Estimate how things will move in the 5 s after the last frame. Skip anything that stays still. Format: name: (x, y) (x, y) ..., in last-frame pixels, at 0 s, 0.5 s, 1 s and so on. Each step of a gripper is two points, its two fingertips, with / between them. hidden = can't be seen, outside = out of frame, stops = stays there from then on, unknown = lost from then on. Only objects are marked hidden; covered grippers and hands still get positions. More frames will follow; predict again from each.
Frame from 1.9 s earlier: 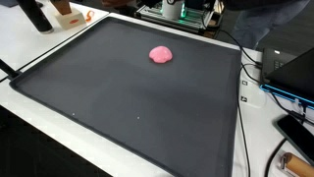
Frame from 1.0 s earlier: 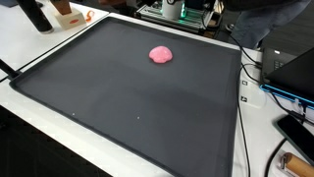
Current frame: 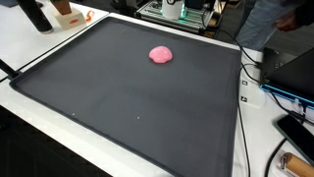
thin wooden stick: hidden hidden hidden hidden hidden (132, 6) (143, 18) (147, 28) (146, 35) (145, 39) (145, 43)
gripper: outside outside outside outside outside outside (139, 16)/(141, 15) (144, 26)/(145, 24) (141, 32)/(143, 30) (139, 36)/(141, 35) (139, 39)/(141, 38)

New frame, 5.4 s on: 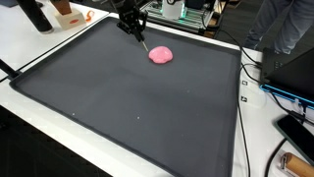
thin wooden stick: (145, 46) (148, 45) (152, 43) (155, 42) (156, 42) (158, 43) (168, 45) (176, 48) (179, 51) (182, 53) (181, 54)
gripper: (140, 41)/(143, 41) (144, 40)/(147, 40) (150, 38)/(153, 38) (153, 37)/(156, 37) (153, 37)/(156, 37) (155, 37)/(158, 38) (167, 40)/(170, 40) (178, 43)/(181, 44) (183, 47)/(185, 48) (185, 49)/(187, 51) (185, 52)/(187, 54)

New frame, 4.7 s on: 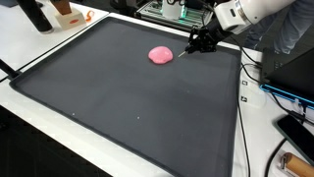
thin wooden stick: (183, 54) (180, 55) (177, 56) (176, 55) (176, 54) (171, 42) (171, 29) (172, 19) (172, 20) (172, 22) (170, 28)
gripper: (186, 50)/(188, 52) (183, 53)/(185, 55) (179, 54)/(182, 55) (178, 54)/(180, 55) (177, 50)/(180, 51) (170, 36)/(173, 37) (171, 20)/(175, 21) (172, 9)/(175, 10) (172, 10)/(176, 10) (171, 14)/(175, 15) (168, 21)/(171, 21)

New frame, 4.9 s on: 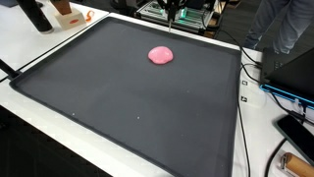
thin wooden stick: (170, 27) (168, 34) (166, 41) (165, 47) (165, 49) (164, 50) (164, 50) (164, 50) (164, 46) (165, 40) (168, 30)
gripper: (168, 20)/(171, 20) (166, 29)/(169, 29) (164, 39)/(167, 39) (163, 44)/(166, 44) (163, 47)/(166, 46) (163, 48)/(165, 48) (162, 48)/(165, 48) (162, 48)/(165, 48) (163, 45)/(165, 45) (163, 35)/(166, 35) (166, 22)/(169, 22)

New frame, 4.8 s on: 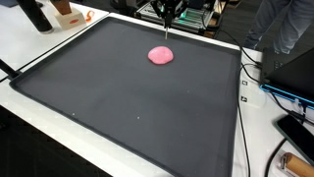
thin wooden stick: (167, 33) (170, 25) (174, 18) (176, 16) (173, 16) (165, 17) (158, 18) (152, 21) (149, 26) (147, 30) (146, 32)
gripper: (165, 27)/(168, 27) (169, 17)/(172, 17) (173, 11)/(176, 11) (175, 8)/(178, 9) (175, 8)/(178, 9) (163, 8)/(167, 7) (150, 12)/(153, 10) (146, 17)/(148, 15) (142, 23)/(144, 21) (141, 27)/(143, 25) (141, 29)/(142, 27)

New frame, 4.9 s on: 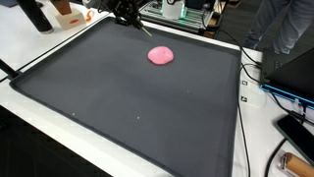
thin wooden stick: (147, 31) (144, 35) (141, 38) (144, 42) (149, 44) (155, 47) (158, 48) (158, 49) (164, 48) (174, 47) (182, 50)
gripper: (141, 29)/(142, 27) (137, 32)/(139, 30) (135, 34)/(137, 33) (138, 37)/(140, 37) (144, 39)/(146, 39) (151, 42)/(154, 42) (155, 44)/(158, 44) (154, 44)/(157, 44) (160, 44)/(163, 44) (175, 42)/(178, 43) (186, 45)/(189, 46)

